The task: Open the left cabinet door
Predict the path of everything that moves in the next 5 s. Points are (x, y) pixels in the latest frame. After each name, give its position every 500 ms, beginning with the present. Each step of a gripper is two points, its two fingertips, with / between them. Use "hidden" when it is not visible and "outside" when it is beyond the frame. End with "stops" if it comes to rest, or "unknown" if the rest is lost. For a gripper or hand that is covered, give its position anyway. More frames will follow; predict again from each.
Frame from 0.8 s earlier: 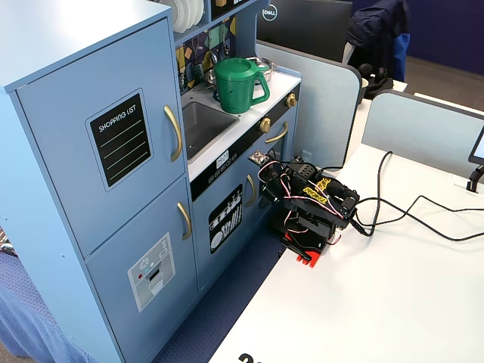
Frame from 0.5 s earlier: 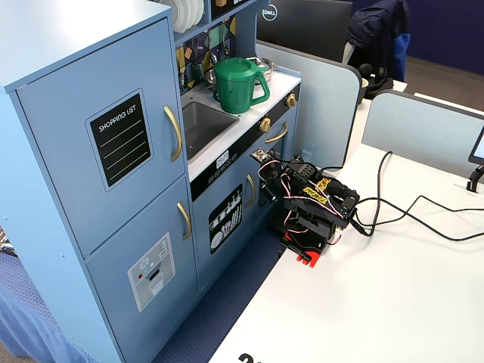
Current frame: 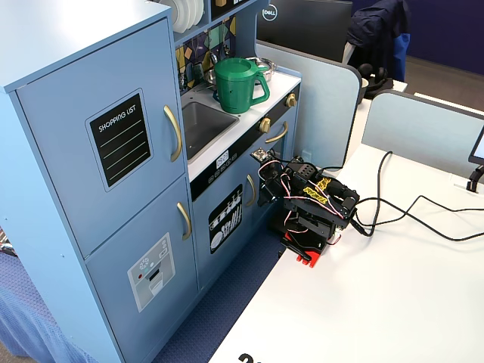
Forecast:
blue cabinet door with shopping list: (110, 133) (110, 133) (110, 133) (110, 133) (110, 133) (110, 133) (110, 133) (116, 135) (126, 141) stops
black robot gripper: (259, 206)/(263, 200) (238, 177)/(242, 168) (217, 147)/(221, 136) (204, 148)/(208, 135) (192, 148)/(196, 136) (184, 156)/(186, 145) (175, 159)/(176, 147) (176, 170)/(174, 154) (200, 176)/(198, 158) (219, 147)/(220, 134) (191, 162)/(192, 148)

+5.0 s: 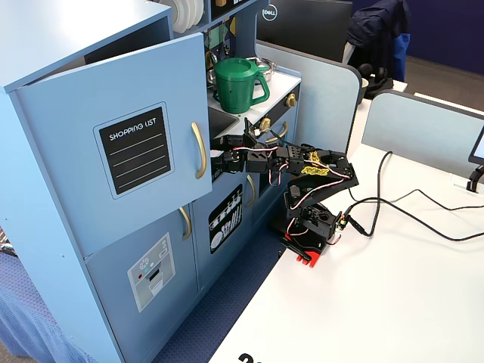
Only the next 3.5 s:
blue cabinet door with shopping list: (125, 139) (138, 154) (141, 160) (142, 166) stops
black robot gripper: (191, 162)/(192, 148) (207, 191)/(204, 175) (214, 203)/(210, 187) (216, 201)/(214, 186) (211, 160)/(213, 148) (228, 177)/(232, 167) (246, 193)/(250, 185) (260, 206)/(265, 200)

